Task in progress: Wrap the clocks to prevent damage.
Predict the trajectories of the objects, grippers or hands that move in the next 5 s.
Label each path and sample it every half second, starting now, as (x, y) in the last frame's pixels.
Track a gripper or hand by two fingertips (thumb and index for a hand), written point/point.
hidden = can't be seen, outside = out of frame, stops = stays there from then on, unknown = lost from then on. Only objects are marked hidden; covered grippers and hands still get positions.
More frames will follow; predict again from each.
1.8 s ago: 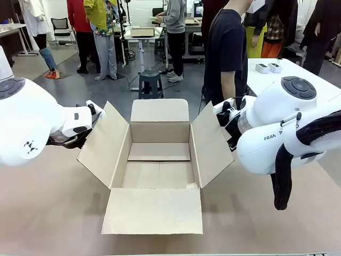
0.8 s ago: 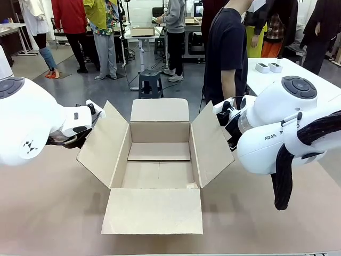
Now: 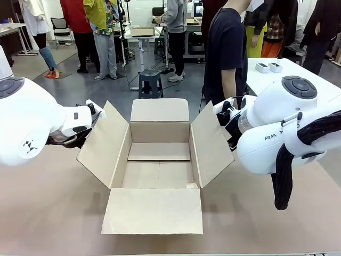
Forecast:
small white clock: (275, 68) (275, 68) (275, 68) (275, 68) (275, 68) hidden hidden (305, 80) (301, 84) stops
hand on the left: outside outside (251, 87)/(247, 92) (273, 66)/(272, 70) (283, 61)/(288, 63) (289, 63)/(294, 64) (295, 65)/(301, 66) (306, 77)/(313, 79) (302, 82)/(309, 84) (302, 82)/(309, 84) (287, 65)/(292, 66)
robot's left gripper: (103, 158)/(85, 147) (71, 133)/(53, 121) (52, 115)/(33, 100) (54, 114)/(36, 101) (29, 70)/(15, 64) (29, 67)/(14, 62) (26, 59)/(34, 52) (22, 67)/(36, 55) (13, 75)/(25, 66) (14, 77)/(23, 67) (15, 77)/(24, 67)
robot's right gripper: (235, 144)/(217, 156) (262, 123)/(245, 137) (288, 100)/(269, 117) (285, 99)/(267, 115) (299, 66)/(278, 79) (299, 64)/(278, 77) (289, 58)/(285, 67) (293, 63)/(294, 76) (297, 87)/(306, 98) (307, 85)/(318, 96) (307, 86)/(317, 97)

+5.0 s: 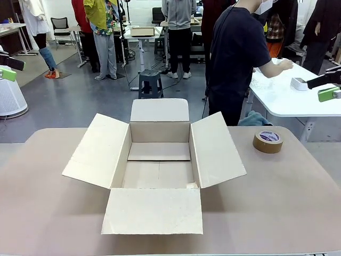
small white clock: hidden (262, 68) (268, 66) (275, 65) (285, 72) (289, 84) (287, 84) (288, 84) hidden (289, 84) (289, 84)
hand on the left: (287, 65)/(292, 66) (267, 68)/(272, 68) (272, 66)/(277, 66) (279, 65)/(284, 65) (289, 71)/(296, 72) (294, 82)/(301, 82) (291, 84)/(298, 86) (291, 85)/(298, 87) (308, 87)/(316, 89) (333, 96)/(337, 99) (338, 93)/(340, 96)
hand on the right: outside outside outside outside outside outside (278, 81)/(283, 76) (279, 82)/(283, 77) (283, 75)/(288, 73) outside outside
robot's left gripper: (15, 77)/(24, 67) (23, 76)/(27, 71) (25, 74)/(27, 73) (24, 74)/(25, 74) (23, 75)/(23, 74) (22, 75)/(22, 75) (27, 69)/(27, 69) (43, 74)/(43, 74) (65, 90)/(65, 90) (66, 90)/(66, 90) (74, 92)/(74, 92)
robot's right gripper: (307, 86)/(317, 97) (305, 89)/(311, 96) (314, 89)/(319, 94) (316, 93)/(316, 93) (317, 94)/(317, 95) (316, 94)/(317, 95) (304, 88)/(305, 88) (266, 77)/(265, 77) (252, 100)/(252, 100) (255, 96)/(255, 96) (246, 100)/(245, 100)

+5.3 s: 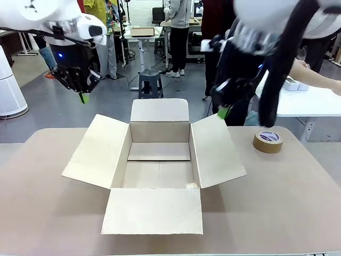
clear bubble wrap: (292, 86) (293, 84) (290, 85) (288, 89) hidden hidden hidden hidden (281, 74) stops
hand on the left: (338, 89)/(340, 92) (332, 75)/(337, 74) (314, 81)/(320, 81) (310, 95)/(315, 97) outside outside outside outside (274, 51)/(278, 56) outside outside
robot's left gripper: (85, 101)/(85, 101) (96, 120)/(96, 120) (98, 123)/(98, 123) (98, 124)/(97, 124) (96, 135)/(96, 135) (95, 147)/(95, 147) (96, 153)/(96, 153) (99, 159)/(99, 159) (101, 157)/(101, 157) stops
robot's right gripper: (220, 119)/(220, 119) (213, 137)/(213, 137) (215, 134)/(215, 134) (219, 139)/(218, 139) (220, 151)/(220, 151) (222, 160)/(222, 160) (222, 165)/(222, 165) stops

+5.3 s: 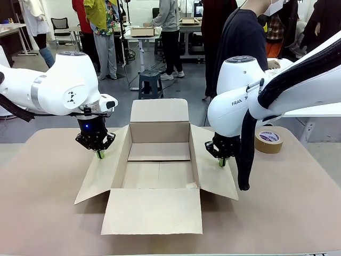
small brown cardboard box: (143, 32) (148, 32) (153, 31) (154, 25) (151, 26) (149, 28) stops
hand on the right: (272, 68)/(279, 67) outside outside outside outside outside outside (284, 70)/(291, 67) outside outside (273, 72)/(278, 70)

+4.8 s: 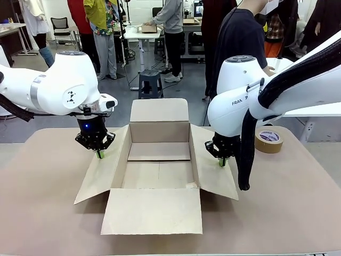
hand on the right: (271, 72)/(275, 69) (275, 72)/(282, 70) (279, 70)/(287, 68) (282, 69)/(291, 65) outside outside outside outside outside outside outside

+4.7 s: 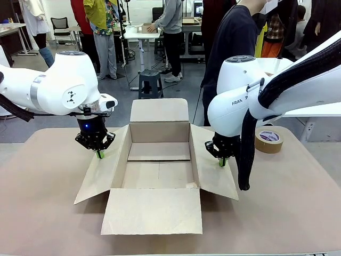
clear bubble wrap: (274, 74) (274, 74) (272, 74) (270, 74) hidden (229, 92) (197, 85) (166, 79) (155, 124) (154, 156) (155, 161)
hand on the left: outside outside outside outside outside (220, 85)/(213, 97) (185, 79)/(180, 93) (151, 73)/(148, 89) (144, 115)/(133, 129) (145, 148)/(131, 162) (141, 116)/(136, 125)
hand on the right: outside outside outside outside outside outside outside (180, 73)/(178, 85) (171, 110)/(178, 124) (166, 140)/(179, 155) (188, 115)/(195, 125)

